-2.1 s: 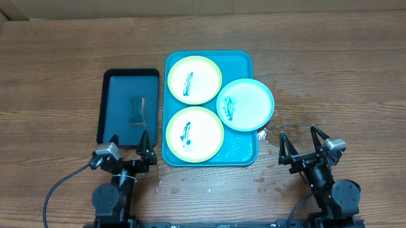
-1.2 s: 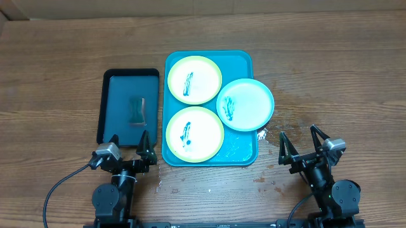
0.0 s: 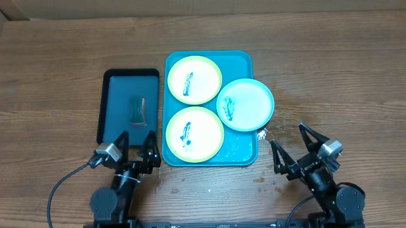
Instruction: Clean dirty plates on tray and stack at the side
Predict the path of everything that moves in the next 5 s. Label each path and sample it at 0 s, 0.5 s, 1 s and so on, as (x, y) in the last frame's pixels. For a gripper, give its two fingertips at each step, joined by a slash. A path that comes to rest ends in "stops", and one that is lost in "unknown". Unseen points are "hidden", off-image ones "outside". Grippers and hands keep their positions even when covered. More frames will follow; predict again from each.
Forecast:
green sponge: (137, 111) (137, 111) (137, 111) (137, 112) (137, 115) (139, 110) (154, 100) (190, 120) (191, 130) (183, 132) (200, 134)
robot's left gripper: (127, 132)/(152, 131) (122, 123)/(154, 121) (124, 136)/(156, 126) (118, 115)/(141, 107) (139, 114)/(139, 114) (130, 100)/(130, 100) (147, 102)/(147, 102) (191, 124)/(191, 124) (192, 130)/(192, 130) (178, 129)/(178, 129) (202, 137)/(202, 137)
robot's right gripper: (272, 140)/(299, 124) (281, 129)/(312, 110) (255, 109)/(278, 106) (231, 131)/(257, 127) (234, 129)/(251, 129) (233, 129)/(243, 131) (218, 141)/(225, 142) (221, 140)/(221, 140) stops

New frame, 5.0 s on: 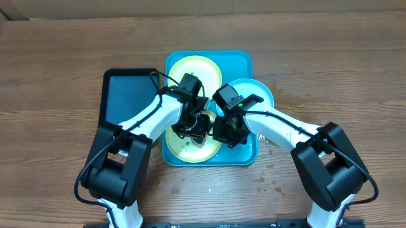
yellow plate: (194, 134) (191, 135) (195, 129) (196, 127) (193, 131) (192, 132) (193, 133) (193, 133) (179, 114) (135, 97) (105, 98)
green sponge: (200, 134) (180, 140) (180, 124) (202, 127) (181, 125) (162, 115) (147, 105) (137, 117) (135, 125) (134, 124) hidden
robot's left gripper: (202, 137)/(202, 137) (173, 141)/(173, 141) (177, 127)/(177, 127) (207, 127)/(207, 127) (181, 126)/(181, 126) (166, 127)/(166, 127) (153, 101)/(153, 101) (126, 126)/(138, 122) (100, 112)/(131, 97) (72, 121)/(111, 100) (69, 137)/(109, 116)
robot's right gripper: (222, 141)/(222, 141) (220, 141)/(220, 141) (220, 141)/(220, 141) (222, 140)/(222, 140) (221, 140)/(221, 140) (221, 141)/(221, 141) (221, 141)/(221, 141) (221, 141)/(221, 141) (223, 125)/(223, 125) (159, 78)/(159, 78) (140, 79)/(140, 79)

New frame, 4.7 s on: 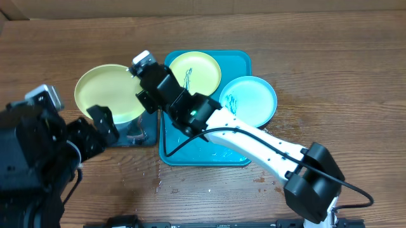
yellow plate: (111, 94) (100, 100) (126, 87) (161, 70) (200, 61) (257, 87) (301, 109) (295, 110) (290, 112) stops
light blue plate: (248, 102) (248, 102) (248, 102) (248, 102) (248, 102) (248, 102) (248, 102) (247, 103) (247, 103) (226, 117) (206, 131)
robot's left gripper: (69, 133)/(108, 112) (69, 137)/(109, 116) (69, 137)/(109, 116) (69, 137)/(109, 116) (69, 137)/(109, 116) (69, 137)/(109, 116) (69, 137)/(109, 116) (69, 137)/(109, 116) (69, 137)/(109, 116) (69, 133)/(108, 112) (84, 133)/(116, 117)
robot's right gripper: (145, 78)/(145, 78) (133, 83)/(133, 83) (131, 80)/(131, 80) (144, 74)/(145, 74) (260, 51)/(260, 51) (351, 107)/(351, 107) (314, 130)/(315, 130) (281, 98)/(295, 102) (274, 108)/(274, 108) (243, 118)/(243, 118) (230, 127)/(238, 127)

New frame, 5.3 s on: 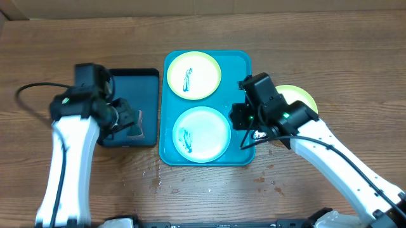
light blue plate: (202, 134) (202, 134) (202, 134) (202, 134) (202, 134) (199, 127) (199, 127) (198, 127) (198, 127) (197, 127) (194, 127)
green sponge: (134, 124) (134, 125) (132, 118) (133, 108) (143, 94) (178, 111) (193, 130) (193, 127) (209, 130) (190, 137) (174, 125)
robot's left gripper: (111, 128)/(130, 119) (134, 124)/(135, 123) (128, 110)/(129, 110) (135, 122)/(135, 122) (142, 89)/(142, 89) (179, 105)/(179, 105) (192, 128)/(193, 128) (176, 122)/(176, 122) (215, 130)/(215, 130) (182, 139)/(182, 139) (164, 124)/(164, 124)
robot's right gripper: (231, 116)/(242, 116) (234, 121)/(245, 120) (234, 121)/(245, 120) (234, 120)/(244, 120) (229, 122)/(242, 123) (227, 129)/(227, 129) (227, 130)/(227, 130) (226, 130)/(226, 130) (226, 130)/(227, 130) (226, 130)/(226, 130) (223, 133)/(223, 133)

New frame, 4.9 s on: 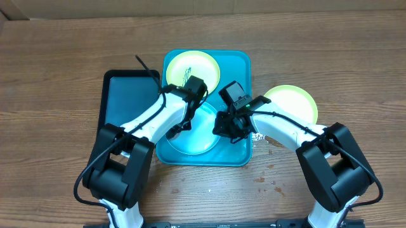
light blue plate: (194, 127) (195, 128) (197, 127) (190, 119) (131, 86) (116, 83) (114, 83) (114, 83) (115, 83) (152, 71) (215, 51)
green sponge: (176, 129) (158, 107) (129, 115) (129, 126) (129, 126) (129, 126) hidden hidden hidden hidden (129, 126)
robot's left gripper: (164, 127)/(164, 127) (152, 97)/(152, 97) (121, 125)/(134, 119) (107, 94)/(127, 85) (64, 121)/(108, 104) (61, 155)/(106, 140) stops
robot's right gripper: (222, 133)/(222, 133) (224, 132)/(224, 132) (224, 132)/(224, 132) (219, 110)/(219, 110) (155, 70)/(155, 70) (144, 76)/(145, 76) (147, 71)/(147, 71) (145, 74)/(145, 74) (145, 74)/(146, 74) (162, 69)/(162, 69) (232, 56)/(232, 56)

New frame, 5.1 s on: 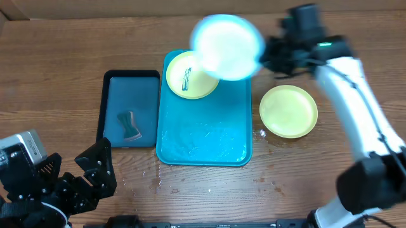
light blue plate: (227, 47) (298, 95) (289, 110) stops
yellow plate: (193, 75) (193, 75) (193, 75) (193, 75) (194, 78) (202, 89) (207, 104) (201, 123) stops
robot's left gripper: (61, 155)/(107, 140) (61, 155)/(107, 140) (61, 155)/(107, 140) (61, 155)/(107, 140) (61, 155)/(107, 140) (61, 155)/(107, 140) (61, 154)/(106, 139) (62, 152)/(108, 138) (104, 145)/(132, 133) (123, 132)/(135, 127) (128, 124)/(129, 124)
robot's right gripper: (260, 61)/(260, 61) (323, 117)/(323, 117) (284, 76)/(299, 81) (222, 52)/(241, 51) (220, 76)/(222, 76) (230, 77)/(230, 77) (235, 114)/(235, 114) (225, 125)/(233, 126) (226, 104)/(237, 103) (233, 118)/(245, 118) (236, 116)/(249, 115)

